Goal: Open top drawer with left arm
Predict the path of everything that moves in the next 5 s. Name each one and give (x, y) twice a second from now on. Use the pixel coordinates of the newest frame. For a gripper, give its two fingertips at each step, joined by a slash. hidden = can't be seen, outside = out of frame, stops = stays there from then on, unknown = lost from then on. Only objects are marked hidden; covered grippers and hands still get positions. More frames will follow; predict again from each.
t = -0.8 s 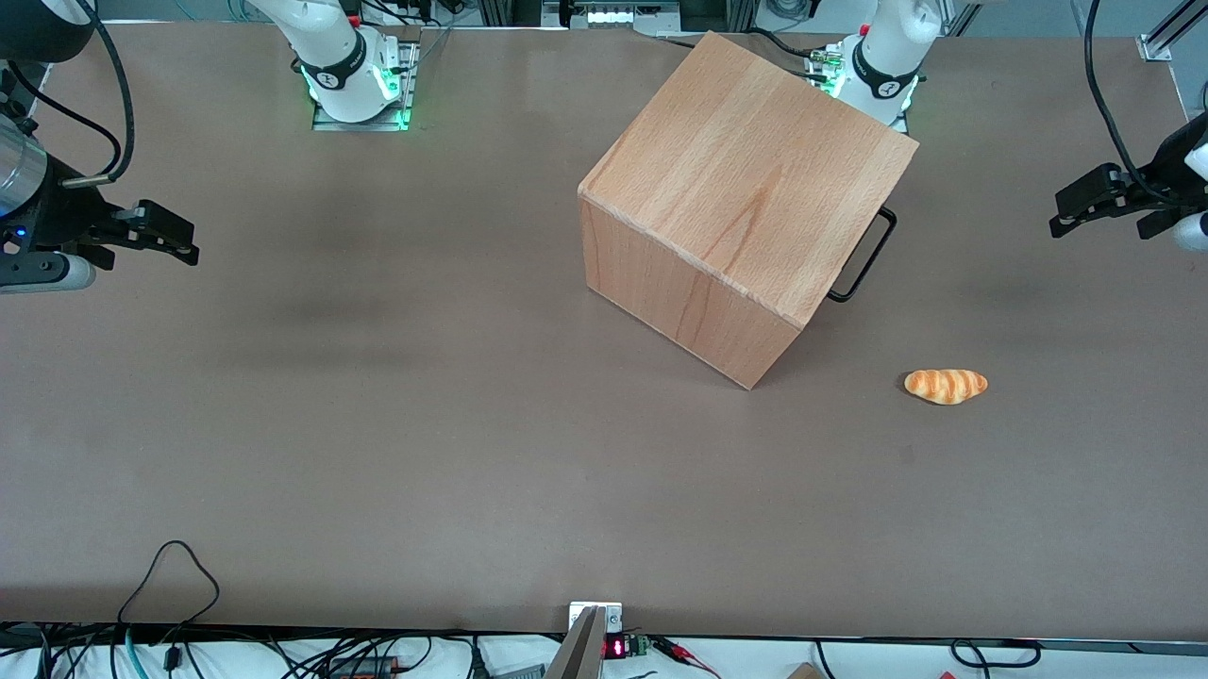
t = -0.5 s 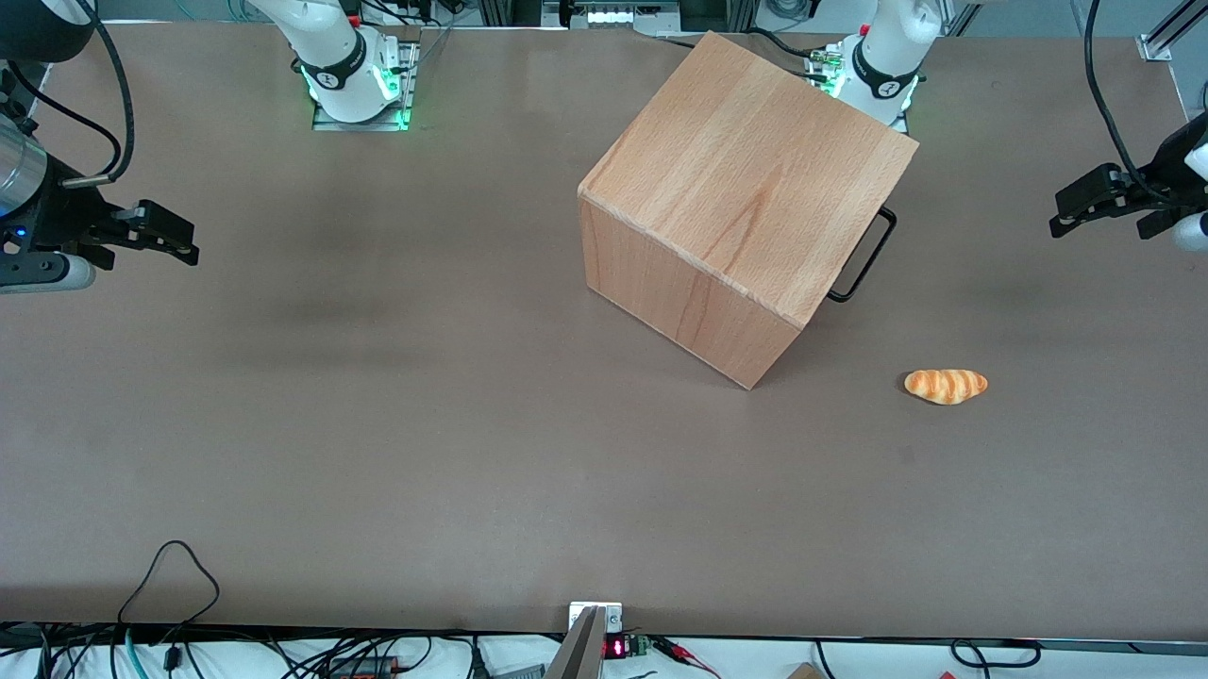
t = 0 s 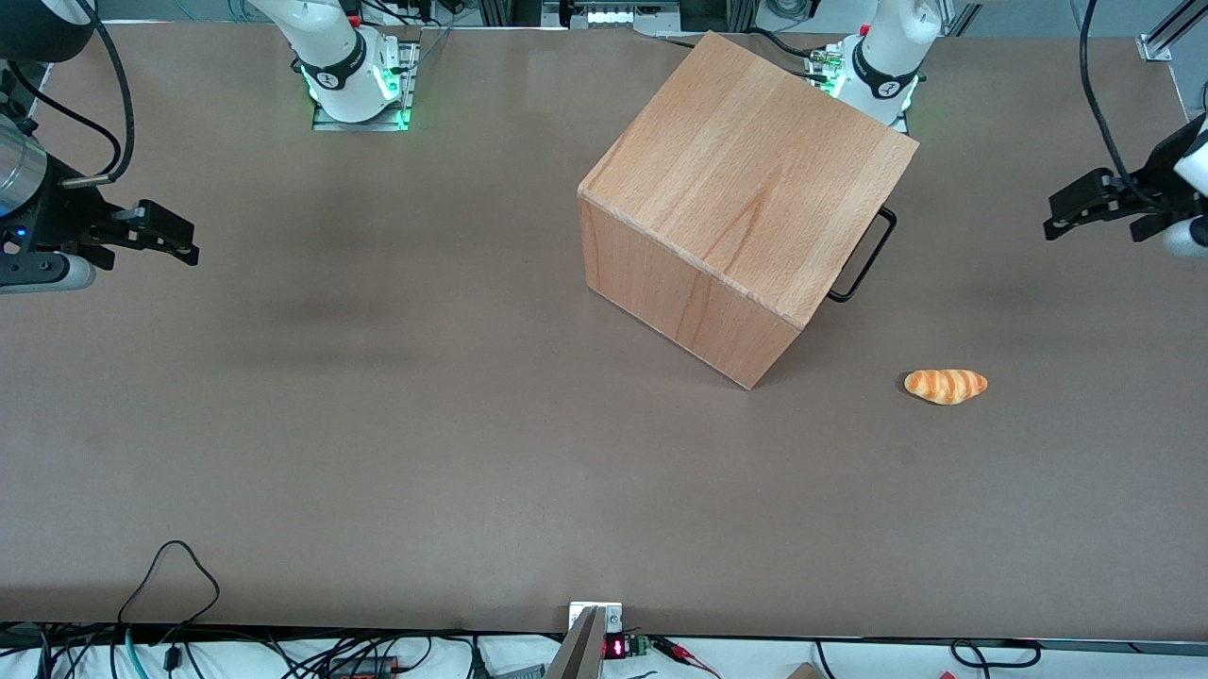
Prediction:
wooden top drawer with black handle: (757, 211) (757, 211) (757, 211) (757, 211) (757, 211) (770, 219) (822, 248) (894, 290) (929, 309) stops
gripper: (1050, 231)/(1130, 233) (973, 252)/(1039, 265) (909, 257)/(966, 278) (879, 252)/(930, 276) (867, 250)/(916, 275) (860, 270)/(907, 297) (911, 313)/(963, 336) (993, 358)/(1050, 378) (1027, 379)/(1087, 399) (1060, 361)/(1127, 384) (1073, 270)/(1151, 279)

